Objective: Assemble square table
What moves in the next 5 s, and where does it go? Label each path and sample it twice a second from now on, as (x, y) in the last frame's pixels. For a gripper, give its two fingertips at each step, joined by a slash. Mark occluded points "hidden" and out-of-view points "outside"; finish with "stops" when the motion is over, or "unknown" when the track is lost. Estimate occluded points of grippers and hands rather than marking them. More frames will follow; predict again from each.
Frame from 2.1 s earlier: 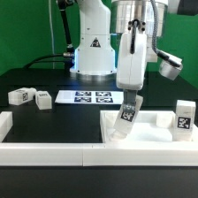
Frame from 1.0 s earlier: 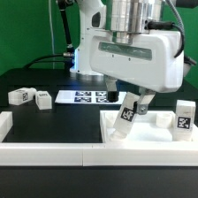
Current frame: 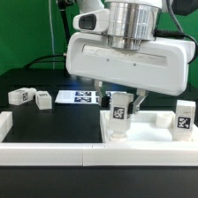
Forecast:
gripper: (104, 107)/(132, 113) (111, 108)/(124, 112) (115, 107)/(115, 112) (124, 112)/(119, 117) (115, 104)/(122, 117) (105, 104)/(128, 114) (106, 107)/(122, 113) (111, 108)/(117, 113) (118, 109)/(111, 113) (119, 106)/(117, 115) (111, 106)/(128, 115)

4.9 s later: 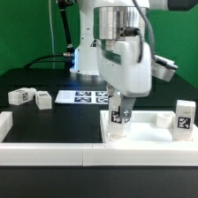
gripper: (113, 106)/(124, 116) (106, 106)/(135, 115) (115, 108)/(125, 113) (118, 111)/(122, 115) (132, 113)/(127, 116) (132, 114)/(126, 117) (122, 106)/(127, 117) (114, 105)/(132, 116) (109, 103)/(139, 114) (110, 97)/(146, 99) (109, 103)/(144, 105)

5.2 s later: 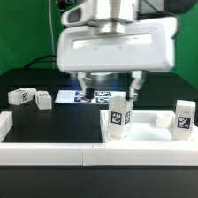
gripper: (90, 98)/(125, 99) (98, 102)/(134, 100) (97, 102)/(134, 99) (97, 110)/(127, 110) (109, 114)/(134, 115) (113, 114)/(124, 116) (123, 114)/(123, 118) (116, 112)/(127, 117) (105, 113)/(137, 116) (101, 116)/(140, 116) (113, 115)/(130, 116)

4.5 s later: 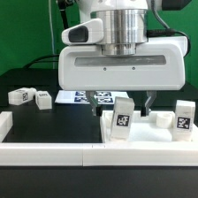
white table leg with markers: (122, 119) (121, 119) (120, 119) (120, 120) (120, 120) (120, 120) (120, 120) (118, 120) (117, 121) (119, 121) (119, 121)
gripper: (101, 116)/(140, 116) (113, 115)/(130, 116) (117, 115)/(126, 119) (116, 114)/(125, 119) (100, 113)/(132, 117) (103, 112)/(142, 111) (106, 113)/(132, 113) (109, 112)/(124, 115) (109, 111)/(119, 114) (118, 111)/(117, 115) (121, 111)/(118, 116)

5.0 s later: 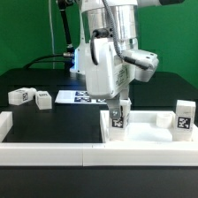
gripper: (121, 111)/(118, 116) (118, 111)/(129, 120) (104, 110)/(137, 115) (110, 112)/(131, 115) (111, 112)/(122, 115) (120, 111)/(119, 116) (120, 111)/(116, 116) (122, 108)/(113, 118) (130, 87)/(122, 95) (130, 88)/(122, 96) (147, 83)/(148, 91)

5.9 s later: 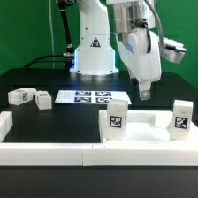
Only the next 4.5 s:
white table leg with markers: (117, 121) (117, 121) (117, 121) (117, 121) (119, 121) (119, 121) (119, 120) (120, 120) (125, 119) (133, 117)
white square tabletop: (146, 131) (146, 131) (146, 131) (146, 131) (147, 131) (146, 131) (140, 129) (132, 127) (128, 125) (124, 123)
white table leg with markers: (182, 121) (182, 121) (182, 121) (182, 121) (183, 121) (183, 120) (179, 117) (172, 113) (169, 110) (163, 104)
gripper: (136, 87)/(144, 97) (135, 106)/(142, 115) (133, 114)/(141, 123) (126, 116)/(132, 122) (127, 119)/(128, 120) (127, 119)/(128, 120) (118, 117)/(119, 118) (107, 117)/(108, 118) (100, 117)/(102, 118) (89, 117)/(91, 118)

